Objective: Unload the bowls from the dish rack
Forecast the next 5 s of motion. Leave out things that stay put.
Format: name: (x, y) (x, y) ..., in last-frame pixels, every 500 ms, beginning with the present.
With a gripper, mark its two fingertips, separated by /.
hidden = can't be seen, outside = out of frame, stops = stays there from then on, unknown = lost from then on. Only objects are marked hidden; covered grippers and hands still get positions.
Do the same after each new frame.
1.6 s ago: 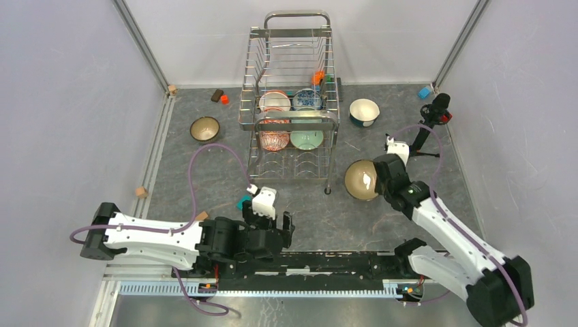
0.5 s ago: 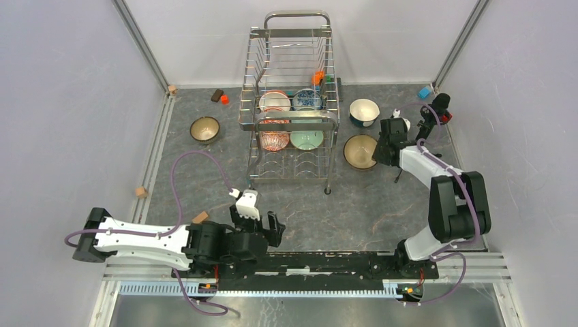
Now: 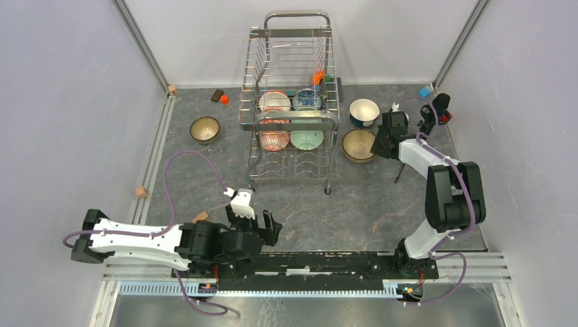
robot's left gripper: (256, 220)/(280, 224) (256, 220)/(279, 224) (251, 212)/(275, 216) (234, 195)/(255, 199) (279, 194)/(301, 211) (318, 182)/(338, 200) (334, 167)/(347, 175) (338, 160)/(340, 161) (334, 163)/(334, 163) (314, 164)/(330, 172) (331, 161)/(350, 169)
robot's right gripper: (375, 150)/(378, 151) (369, 147)/(381, 151) (360, 132)/(382, 137) (343, 173)/(360, 170) (341, 190)/(355, 184) (343, 194)/(358, 188) (344, 193)/(359, 187) (344, 194)/(359, 189) (345, 194)/(360, 189) (347, 180)/(365, 177) (351, 183)/(368, 180)

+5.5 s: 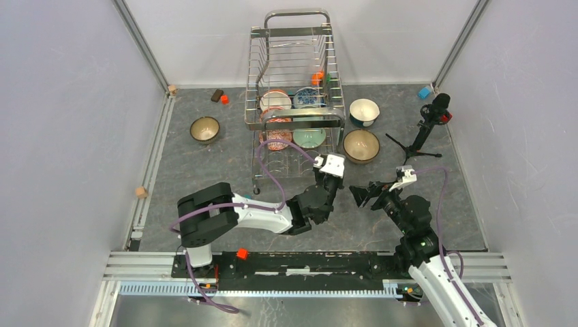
metal dish rack: (294, 103) (289, 104) (277, 107) (272, 108) (270, 110) (273, 111) (278, 113) (281, 115) (276, 117) (277, 118) (280, 121)
pale green bowl: (310, 135) (306, 136) (294, 141) (289, 144) (288, 147) (289, 149) (292, 153) (294, 156) (286, 157) (283, 159) (284, 162)
robot's left gripper: (338, 154)/(341, 155) (330, 157)/(333, 158) (307, 166)/(310, 167) (296, 172)/(299, 174) (291, 178)/(294, 179) (288, 181)/(291, 182) (284, 185)/(286, 186) (281, 187)/(284, 188) (253, 183)/(256, 184) (243, 182)/(246, 183) (236, 184)/(239, 184)
robot's right gripper: (351, 186)/(368, 183) (350, 186)/(368, 183) (348, 179)/(365, 176) (341, 125)/(362, 122) (319, 85)/(340, 79) (315, 74)/(329, 71) (327, 79)/(332, 78) (346, 89)/(351, 89) (338, 98)/(343, 97) (347, 114)/(352, 114) (346, 123)/(351, 122)

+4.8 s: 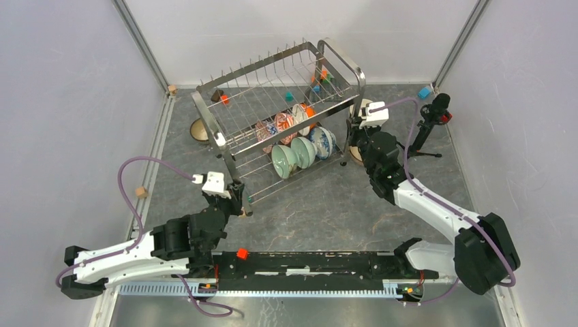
metal dish rack: (279, 120) (282, 123) (291, 124) (297, 125) stops
pale green bowl: (284, 161) (283, 165) (290, 165) (295, 165) stops
robot's left gripper: (240, 183)/(243, 183) (230, 183)/(234, 184) (233, 177)/(237, 177) (236, 171)/(239, 171) (236, 168)/(239, 168) (236, 166)/(239, 166) (235, 179)/(260, 179) (227, 193)/(250, 190) (257, 208)/(277, 208) (271, 204)/(289, 205) (268, 201)/(286, 201)
robot's right gripper: (347, 119)/(352, 118) (348, 136)/(353, 135) (356, 148)/(362, 147) (361, 154)/(366, 152) (361, 155)/(366, 154) (346, 167)/(365, 160) (339, 194)/(361, 183) (344, 196)/(364, 183) (338, 201)/(356, 192) (351, 181)/(373, 176) (346, 174)/(364, 168)

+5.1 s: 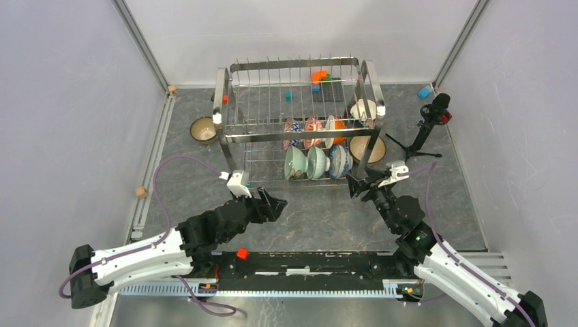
metal dish rack: (297, 123) (280, 122) (280, 122) (280, 122) (280, 122) (280, 122) (280, 122) (278, 123) (274, 126) stops
pale green bowl: (295, 163) (283, 161) (283, 161) (283, 161) (283, 161) (283, 161) (283, 161) (281, 162) (279, 164) stops
robot's left gripper: (267, 201)/(286, 201) (266, 198)/(285, 197) (266, 179)/(288, 183) (268, 165)/(286, 168) (273, 164)/(286, 166) (279, 163)/(286, 164) (284, 161)/(286, 161) (281, 161)/(284, 161) (278, 165)/(281, 165) stops
robot's right gripper: (345, 173)/(363, 168) (333, 184)/(345, 178) (336, 192)/(351, 182) (335, 199)/(348, 188) stops

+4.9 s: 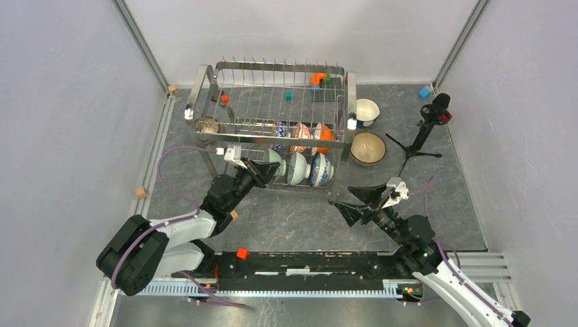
pale green bowl: (275, 164) (277, 167) (272, 181) (281, 206) (275, 220) (288, 226) (302, 234) (309, 237) (309, 237) (309, 237) (314, 238)
robot's left gripper: (278, 162)/(279, 163) (279, 165)/(279, 165) (272, 174)/(273, 174) (288, 212)/(290, 213) (289, 231)/(289, 233) (295, 243)/(295, 245) (304, 251)/(303, 252) (311, 254)/(311, 255) (312, 254)/(312, 256) (314, 249)/(312, 261) (313, 227)/(319, 257)
robot's right gripper: (334, 202)/(347, 188) (334, 202)/(347, 187) (330, 213)/(344, 197) (328, 220)/(340, 204) (329, 222)/(340, 209) (326, 224)/(336, 214) (321, 234)/(331, 224) (319, 238)/(328, 229) (319, 237)/(324, 233) (319, 236)/(322, 234) (325, 234)/(325, 234)

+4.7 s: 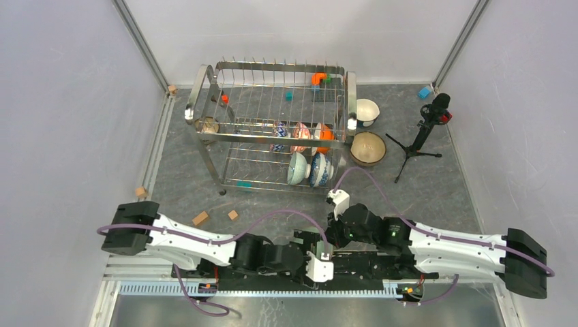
pale green bowl: (310, 238) (317, 239) (321, 240) (321, 238) (321, 238) (323, 237) (327, 234) (339, 221) (363, 202) (386, 188) (406, 176)
robot's left gripper: (317, 238)/(316, 267) (305, 226)/(317, 254) (289, 231)/(305, 234) (297, 232)/(305, 233) (303, 232)/(303, 232) (306, 232)/(306, 232) (304, 232)/(307, 232) (291, 228)/(317, 232) (279, 228)/(304, 231) (284, 227)/(308, 230) (289, 226)/(312, 230)
robot's right gripper: (322, 235)/(322, 235) (331, 232)/(331, 232) (332, 228)/(332, 228) (331, 227)/(331, 227) (331, 229)/(335, 226) (335, 227)/(341, 223) (337, 226)/(337, 226) (353, 213)/(353, 213) (381, 199)/(381, 199) (407, 192)/(407, 192) (425, 186)/(425, 186)

